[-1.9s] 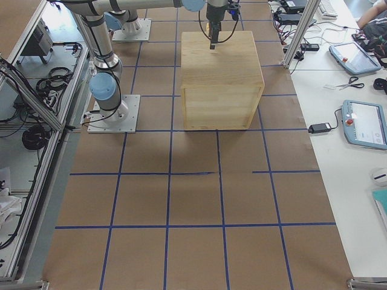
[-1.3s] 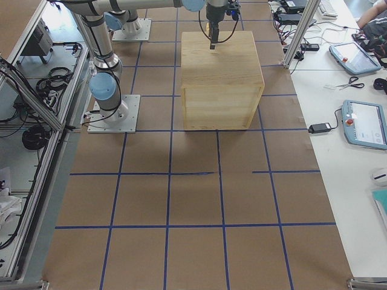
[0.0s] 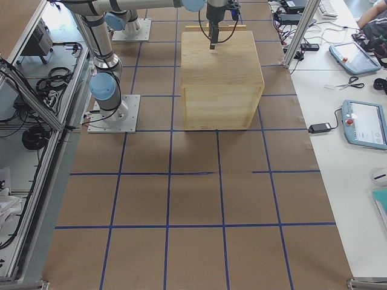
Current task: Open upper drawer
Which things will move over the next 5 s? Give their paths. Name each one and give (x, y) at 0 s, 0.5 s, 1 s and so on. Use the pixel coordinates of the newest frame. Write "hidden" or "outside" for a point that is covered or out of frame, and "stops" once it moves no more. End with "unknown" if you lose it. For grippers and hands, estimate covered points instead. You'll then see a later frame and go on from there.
wooden upper drawer: (218, 52) (217, 49) (217, 47) (217, 44) (217, 42) (216, 41) stops

